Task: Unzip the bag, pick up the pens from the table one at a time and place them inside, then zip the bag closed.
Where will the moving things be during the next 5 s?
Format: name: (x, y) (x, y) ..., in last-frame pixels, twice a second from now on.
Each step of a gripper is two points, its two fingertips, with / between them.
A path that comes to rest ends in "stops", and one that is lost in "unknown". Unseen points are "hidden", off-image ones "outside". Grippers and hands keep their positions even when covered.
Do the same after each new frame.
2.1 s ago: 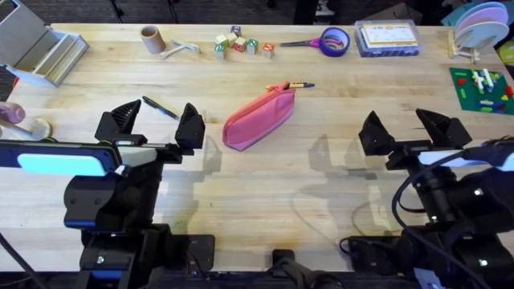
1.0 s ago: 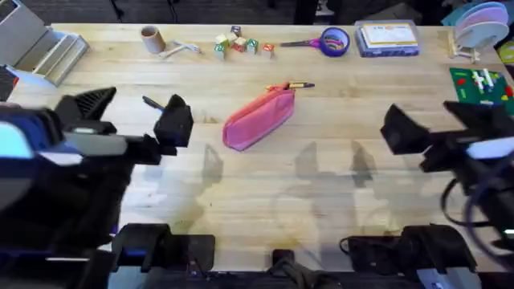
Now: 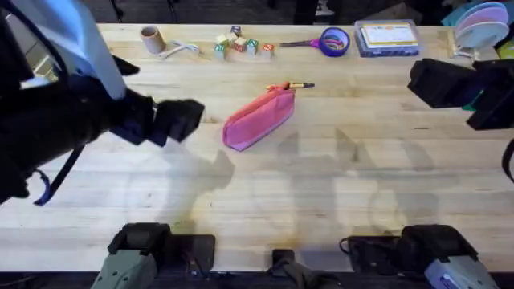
robot's left gripper: (140, 67)/(191, 94) (161, 80)/(203, 118) (171, 91)/(209, 129) (186, 101)/(217, 131) (209, 114)/(232, 135) (216, 112)/(237, 131) (228, 109)/(248, 130) (227, 111)/(247, 132) (226, 108)/(246, 129) (234, 121)/(238, 125) (236, 122)/(236, 122)

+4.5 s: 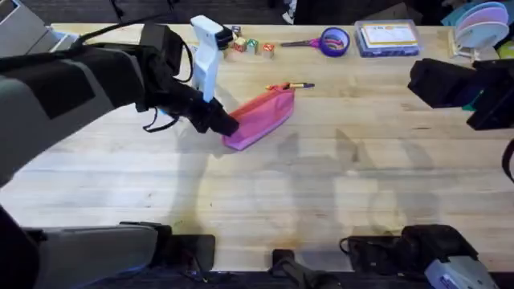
robot's right gripper: (421, 59)/(478, 60) (416, 59)/(471, 60) (370, 48)/(410, 49) (315, 55)/(351, 51) (297, 55)/(331, 48) (265, 71)/(295, 59) (261, 83)/(286, 67) (260, 87)/(282, 71) (265, 91)/(278, 82) (271, 87)/(271, 87) (271, 79)/(271, 79)

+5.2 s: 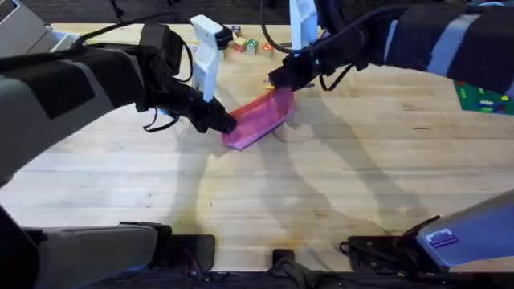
robot's left gripper: (236, 123)/(236, 123) (236, 123)/(236, 123) (236, 123)/(236, 123) (236, 123)/(236, 123) (235, 124)/(235, 124) (235, 123)/(235, 123) (224, 112)/(244, 132) (205, 100)/(230, 127) (200, 99)/(226, 127) stops
robot's right gripper: (272, 79)/(272, 79) (251, 92)/(251, 91) (240, 100)/(240, 100) (226, 104)/(226, 104) (225, 104)/(252, 85) (244, 97)/(270, 76) (253, 90)/(280, 65) (264, 86)/(275, 42) (274, 93)/(271, 45) (273, 70)/(273, 70) (265, 92)/(265, 92)

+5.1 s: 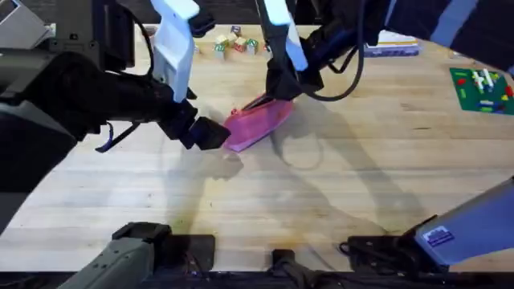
robot's right gripper: (265, 93)/(265, 93) (264, 100)/(264, 100) (262, 102)/(262, 102) (253, 118)/(253, 118) (259, 132)/(248, 101) (260, 133)/(249, 102) (280, 94)/(276, 52) (314, 69)/(321, 29) (327, 67)/(334, 24) (314, 69)/(314, 30) (305, 89)/(306, 58)

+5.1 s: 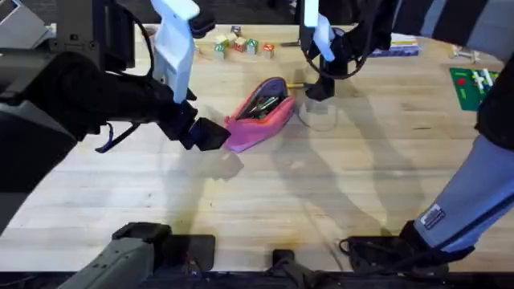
yellow pen with dark cap: (290, 86) (290, 86) (290, 86) (290, 86) (290, 85) (291, 83) (294, 83) (298, 67) (308, 58) (309, 62) (304, 70)
robot's right gripper: (304, 90)/(306, 60) (299, 97)/(305, 71) (299, 100)/(305, 76) (298, 100)/(305, 77) (298, 94)/(302, 81) (300, 86)/(300, 86) (303, 86)/(303, 86) (311, 70)/(311, 70) (327, 55)/(327, 55) (330, 62)/(330, 62) (323, 65)/(323, 65)

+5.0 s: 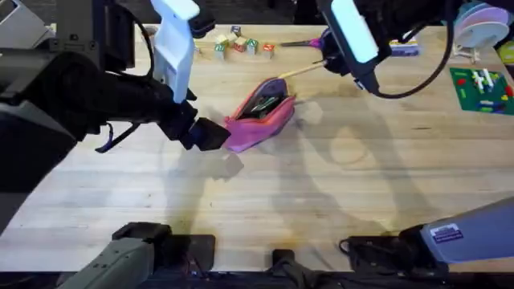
yellow pen with dark cap: (304, 70) (280, 88) (266, 106) (262, 112) (260, 114) stops
robot's left gripper: (198, 97)/(225, 126) (198, 97)/(225, 126) (198, 97)/(225, 126) (198, 97)/(225, 126) (198, 97)/(225, 126) (198, 97)/(225, 126) (191, 98)/(222, 120) (141, 83)/(185, 93) (126, 84)/(173, 84) (114, 92)/(151, 66) (140, 113)/(171, 94)
robot's right gripper: (323, 65)/(323, 65) (296, 82)/(296, 82) (273, 102)/(273, 101) (266, 115)/(260, 110) (277, 124)/(249, 100) (278, 122)/(250, 98) (280, 105)/(268, 58) (291, 76)/(313, 35) (307, 64)/(341, 38) (309, 70)/(343, 43) (309, 70)/(343, 43)

